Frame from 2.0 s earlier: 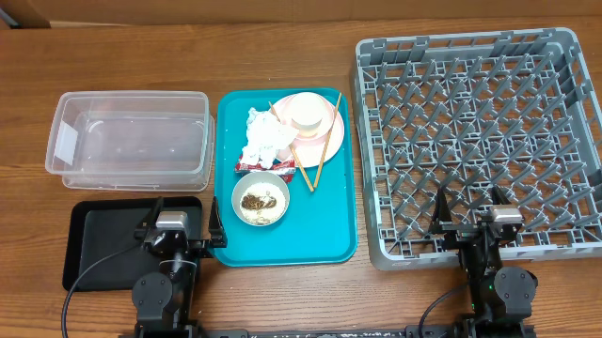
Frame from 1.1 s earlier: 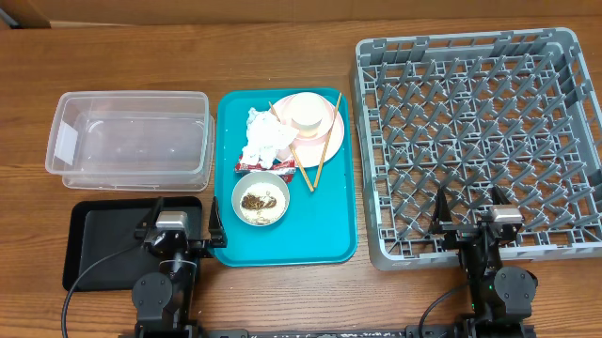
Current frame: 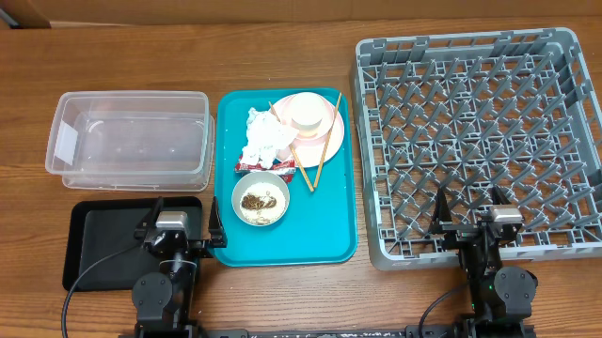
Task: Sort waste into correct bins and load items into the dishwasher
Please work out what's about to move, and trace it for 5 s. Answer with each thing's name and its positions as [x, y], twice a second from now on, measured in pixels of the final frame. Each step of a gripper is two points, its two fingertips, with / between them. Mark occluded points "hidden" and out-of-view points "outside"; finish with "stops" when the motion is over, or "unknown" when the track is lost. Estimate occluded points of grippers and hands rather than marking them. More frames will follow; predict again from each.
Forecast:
robot's left gripper: [164, 198]/[214, 199] [164, 198]/[214, 199] [164, 195]/[215, 196] [171, 197]/[223, 204] [173, 184]/[225, 181] [202, 193]/[203, 193] [223, 211]/[223, 211] [284, 200]/[297, 201] [281, 202]/[292, 203] [285, 202]/[285, 202] [280, 199]/[280, 199]

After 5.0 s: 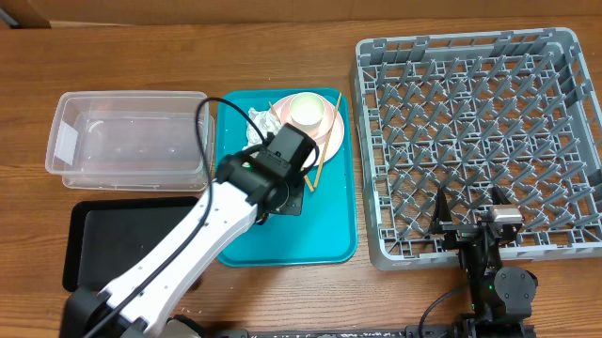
grey bowl: hidden [209, 211] [199, 212] [181, 215] [162, 220] [146, 220] [131, 221] [132, 218] [138, 216] [141, 213] [142, 210]
rice and brown food scraps: hidden [208, 218] [199, 218] [179, 222] [158, 228] [143, 241] [129, 254] [127, 256] [129, 256] [131, 256] [135, 254]
robot's left gripper: [280, 199]/[280, 199] [250, 204]/[251, 204] [223, 207]/[223, 207] [204, 203]/[204, 203] [178, 206]/[178, 206] [154, 209]/[154, 209] [128, 213]/[128, 212] [122, 213]/[122, 213] [125, 212]/[125, 212] [136, 206]/[136, 206] [133, 202]/[133, 202]

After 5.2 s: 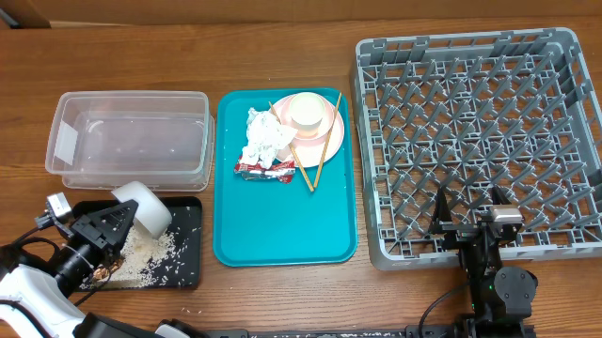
grey bowl: [142, 209] [141, 209] [142, 207] [143, 205] [152, 205] [168, 206] [229, 196] [265, 190] hidden [292, 216] [292, 216]
robot's left gripper: [135, 203]/[135, 203] [134, 203]/[134, 202] [132, 201]/[132, 201] [131, 199]/[131, 199] [131, 200]/[131, 200] [159, 197]/[159, 197] [230, 170]/[230, 170] [302, 198]/[303, 198] [309, 212]/[313, 213] [285, 187]/[299, 187] [250, 144]/[277, 143]

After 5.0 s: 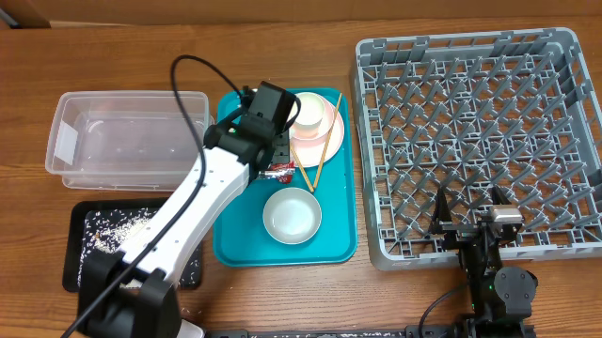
crumpled white napkin: hidden hidden [264, 137] hidden hidden [172, 143] stops
robot's left gripper: [250, 144]/[277, 143] [255, 140]/[285, 147] [264, 150]/[268, 151] [262, 118]/[263, 118] [170, 131]/[171, 131] [135, 157]/[165, 141] [182, 141]/[199, 128] [250, 171]/[267, 154] [258, 184]/[270, 167] [256, 189]/[267, 171] [257, 188]/[266, 173]

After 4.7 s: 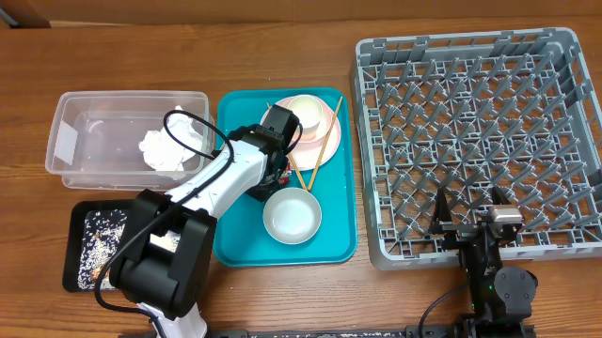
red foil wrapper: [262, 171] [262, 171] [265, 172] [266, 174] hidden hidden hidden [180, 146] hidden hidden [178, 145]
robot's left gripper: [257, 189]/[267, 173] [257, 189]/[266, 174] [260, 189]/[268, 176] [258, 190]/[260, 187] [228, 136]/[229, 136] [150, 139]/[150, 138] [140, 152]/[145, 146] [133, 144]/[155, 127] [223, 126]/[241, 117] [282, 137]/[293, 133] [285, 150]/[292, 147]

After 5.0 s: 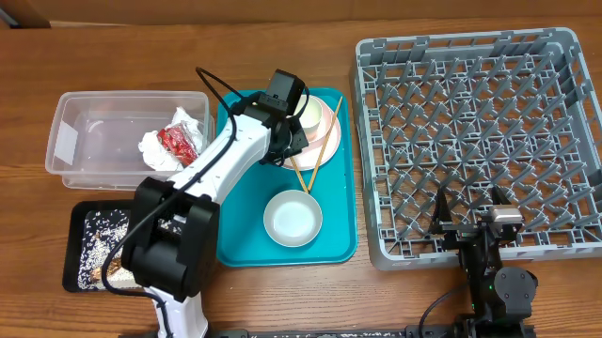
wooden chopstick: [287, 147] [287, 147] [287, 147] [287, 147] [285, 147] [282, 148] [260, 131] [245, 126] [334, 98] [391, 104] [385, 130]
robot's left gripper: [285, 150]/[292, 147] [287, 155]/[295, 152] [289, 157]/[297, 154] [289, 156]/[295, 154] [287, 158]/[292, 156] [286, 157]/[288, 156] [262, 140]/[263, 140] [249, 135]/[250, 135] [339, 110]/[339, 110] [392, 117]/[393, 117] [384, 122]/[400, 119]

